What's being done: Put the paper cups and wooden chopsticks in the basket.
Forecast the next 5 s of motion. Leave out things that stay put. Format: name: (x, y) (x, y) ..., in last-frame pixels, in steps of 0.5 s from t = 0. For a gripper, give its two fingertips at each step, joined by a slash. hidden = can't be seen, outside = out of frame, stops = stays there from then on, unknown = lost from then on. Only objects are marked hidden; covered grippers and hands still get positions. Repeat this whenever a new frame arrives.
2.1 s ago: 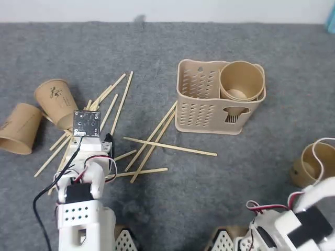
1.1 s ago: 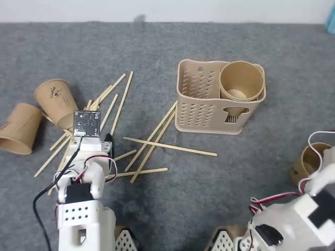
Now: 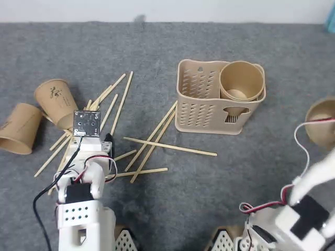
brown paper cup: (327, 123) (300, 108) (273, 93) (247, 78) (242, 81) (241, 82) stops
left gripper: (106, 134)/(109, 133) (106, 134)/(109, 133) (106, 134)/(109, 133) (106, 134)/(109, 133) (106, 134)/(109, 133) (106, 134)/(109, 133) (106, 134)/(109, 133) (106, 134)/(109, 133) (106, 134)/(109, 133) (102, 134)/(106, 133) (85, 133)/(89, 131)
right gripper: (332, 135)/(334, 139) (308, 118)/(311, 121) (285, 101)/(288, 104) (261, 85)/(265, 86) (263, 75)/(282, 76) (277, 87)/(298, 89) (273, 96)/(290, 98) (265, 103)/(277, 103) (256, 110)/(264, 109) (252, 147)/(256, 146) (256, 167)/(259, 166)

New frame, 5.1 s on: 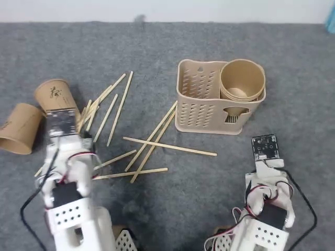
left gripper: (82, 132)/(85, 131) (9, 149)/(15, 145) (5, 140)/(22, 124) (5, 137)/(17, 118) (12, 134)/(23, 120) (19, 122)/(27, 113) outside outside outside outside outside

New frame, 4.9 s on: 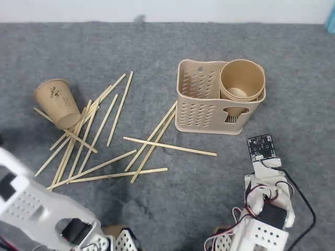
brown paper cup: hidden hidden hidden hidden hidden (163, 51) (217, 54) (232, 62) (239, 72) (242, 80) (242, 80)
left gripper: outside outside outside outside (74, 78)/(78, 77) (181, 62)/(185, 64) (236, 68)/(239, 72) (246, 77)/(249, 81) (248, 83)/(262, 99) (244, 63)/(262, 77) (233, 57)/(241, 60)

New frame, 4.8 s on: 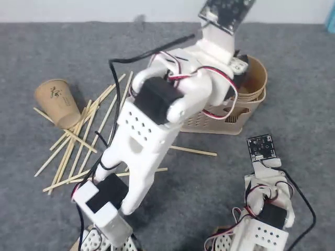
left gripper: (236, 51)/(245, 55) (230, 65)/(234, 66) (229, 67)/(233, 68) (232, 72)/(236, 73) (234, 82)/(237, 84) (201, 54)/(206, 54) (81, 33)/(86, 33) (28, 39)/(33, 38) (33, 62)/(37, 60) (39, 76)/(44, 74) (44, 87)/(48, 85)

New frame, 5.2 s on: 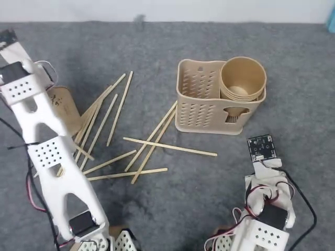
brown paper cup: (60, 111) (73, 139) (83, 159) (84, 160) (85, 159) (91, 164) (92, 165) (95, 168) (99, 171) (55, 153) hidden
wooden chopstick: (63, 136) (56, 148) hidden hidden hidden hidden hidden hidden (50, 149) (42, 151) (38, 152)
wooden chopstick: (90, 170) (90, 170) (95, 187) (96, 191) (96, 191) (98, 193) (98, 193) (99, 198) (100, 203) stops
wooden chopstick: (118, 175) (118, 175) (119, 180) (119, 179) (119, 179) (120, 181) (121, 182) (123, 185) (124, 188) stops
left gripper: (46, 92)/(50, 89) (62, 115)/(66, 113) (65, 137)/(70, 136) (61, 133)/(69, 131) (59, 141)/(83, 131) (76, 158)/(91, 158) (81, 160)/(92, 159) (88, 161)/(96, 159) (94, 161)/(100, 159) (57, 145)/(62, 143) outside

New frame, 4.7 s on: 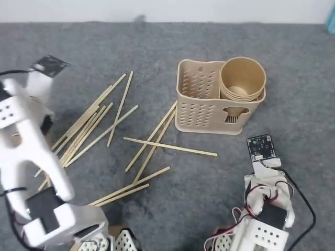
brown paper cup: (32, 143) hidden hidden hidden hidden hidden hidden hidden (154, 54) (215, 37) (232, 57)
left gripper: (38, 136)/(43, 134) outside outside outside outside outside outside (67, 91)/(72, 90) (165, 64)/(170, 65) (236, 56)/(240, 59) (246, 74)/(249, 78)

